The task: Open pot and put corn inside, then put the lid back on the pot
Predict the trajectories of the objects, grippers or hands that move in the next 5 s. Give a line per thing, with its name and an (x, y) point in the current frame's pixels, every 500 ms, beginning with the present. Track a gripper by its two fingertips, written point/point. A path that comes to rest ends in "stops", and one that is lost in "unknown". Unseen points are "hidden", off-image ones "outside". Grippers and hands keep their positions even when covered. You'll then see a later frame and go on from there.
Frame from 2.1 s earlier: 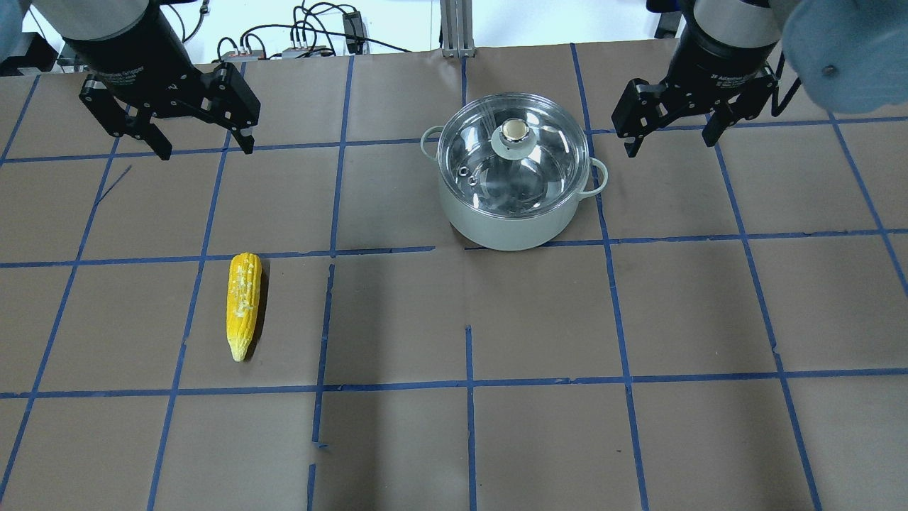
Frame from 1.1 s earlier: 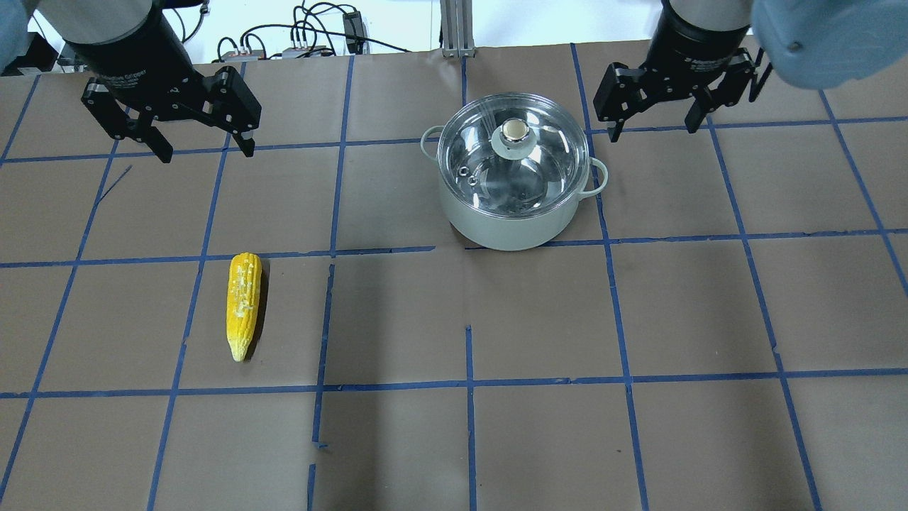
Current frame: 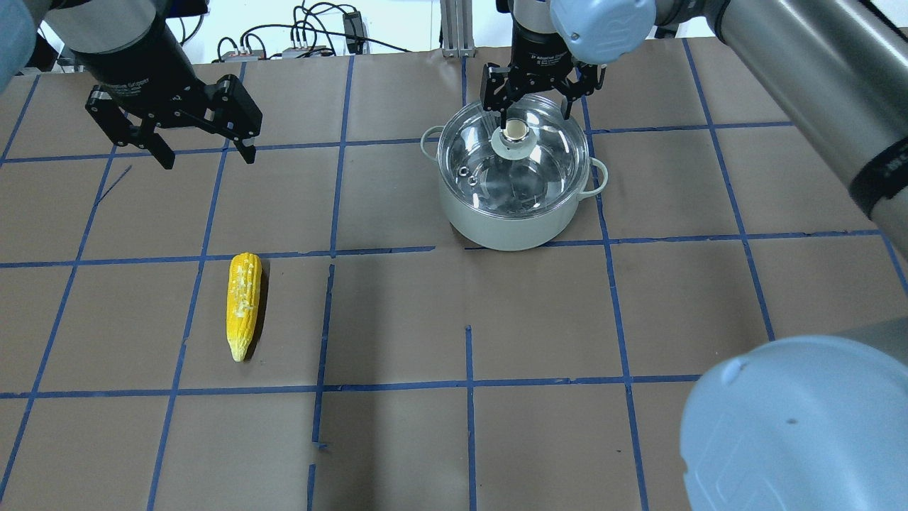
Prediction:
glass pot lid: (514, 155) (514, 155) (514, 155) (513, 155) (512, 154) (526, 135) (560, 135) (617, 156) (673, 177) (706, 188) (704, 187)
robot's left gripper: (173, 159)/(248, 154) (173, 160)/(248, 155) (172, 160)/(247, 155) (171, 159)/(246, 154) (171, 159)/(246, 154) (171, 159)/(246, 154) (170, 170)/(243, 167) (188, 208)/(248, 206) (202, 262)/(254, 261) (217, 282)/(263, 281) (235, 289)/(257, 289)
robot's right gripper: (505, 125)/(562, 117) (500, 128)/(556, 120) (491, 135)/(545, 126) (485, 140)/(537, 132) (495, 141)/(525, 136) (505, 117)/(536, 111) (547, 107)/(583, 100) (659, 158)/(697, 153) (694, 169)/(731, 166) stops

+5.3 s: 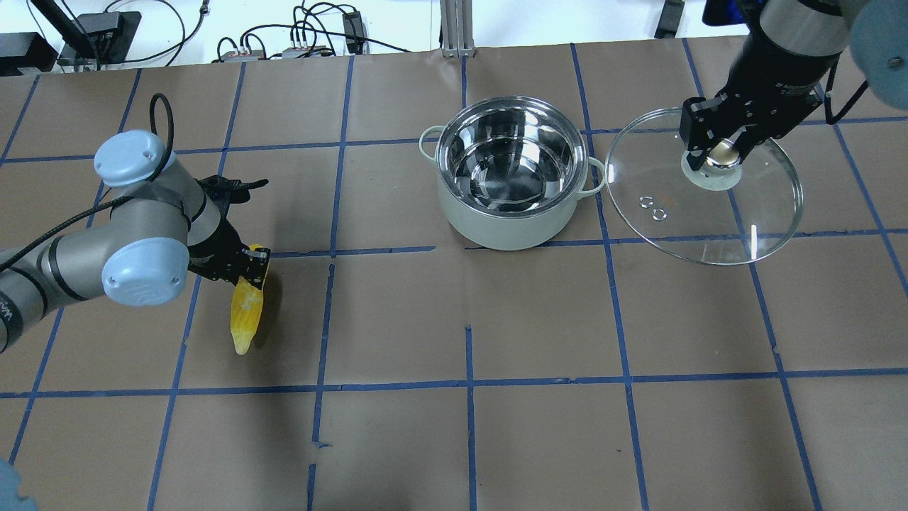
glass pot lid: (704, 186) (708, 184) (713, 182) (718, 180) (718, 180) (717, 180) (717, 180) (709, 179) (648, 173) (576, 158) (516, 147)
yellow corn cob: (248, 301) (316, 251) (384, 200) (452, 150) (481, 156) (495, 164) stops
robot's left gripper: (240, 282)/(257, 282) (278, 220)/(294, 220) (362, 156)/(377, 155) (445, 124)/(459, 123) (475, 130)/(489, 130) (485, 143)/(501, 142) (469, 141)/(514, 139) (439, 127)/(494, 124) (333, 96)/(396, 95) (208, 113)/(278, 112) (163, 149)/(238, 146)
robot's right gripper: (692, 166)/(728, 162) (693, 164)/(730, 159) (698, 164)/(735, 159) (705, 163)/(741, 156) (704, 163)/(741, 156) (703, 165)/(740, 158) (703, 165)/(739, 158) (698, 161)/(735, 155) (636, 158)/(672, 154) (558, 134)/(591, 128) (500, 129)/(530, 121)

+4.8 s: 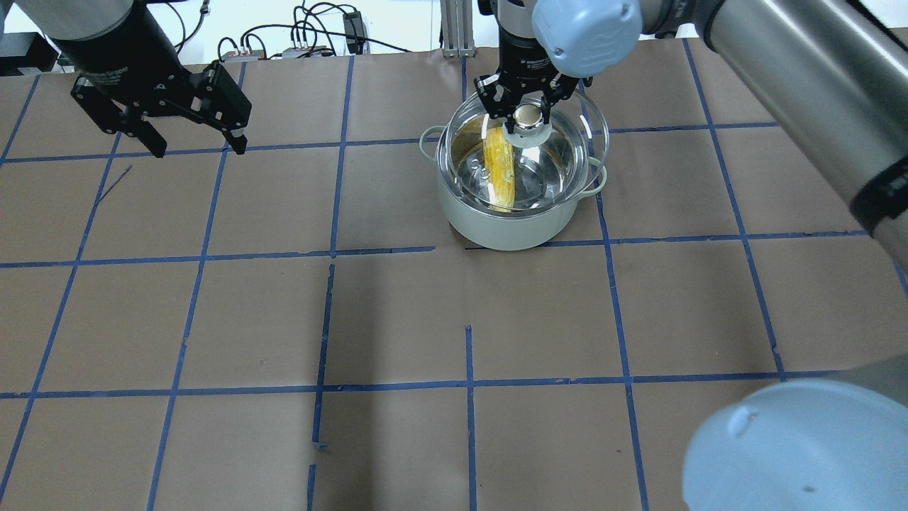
glass pot lid: (526, 146) (506, 150) (504, 153) (507, 154) (510, 155) stops
robot's left gripper: (167, 146)/(241, 143) (169, 153)/(242, 150) (172, 151)/(244, 148) (173, 152)/(245, 149) (172, 152)/(245, 149) (172, 153)/(245, 150) (173, 153)/(245, 151) (173, 153)/(245, 151) (173, 153)/(245, 151) (173, 154)/(245, 152) (182, 163)/(254, 161)
robot's right gripper: (513, 129)/(544, 121) (489, 135)/(518, 127) (489, 140)/(518, 132) (494, 142)/(522, 134) (496, 143)/(524, 135) (504, 140)/(532, 132) (504, 138)/(533, 129) (491, 124)/(544, 110) (557, 115)/(620, 102) (627, 117)/(699, 107) (650, 120)/(724, 114)

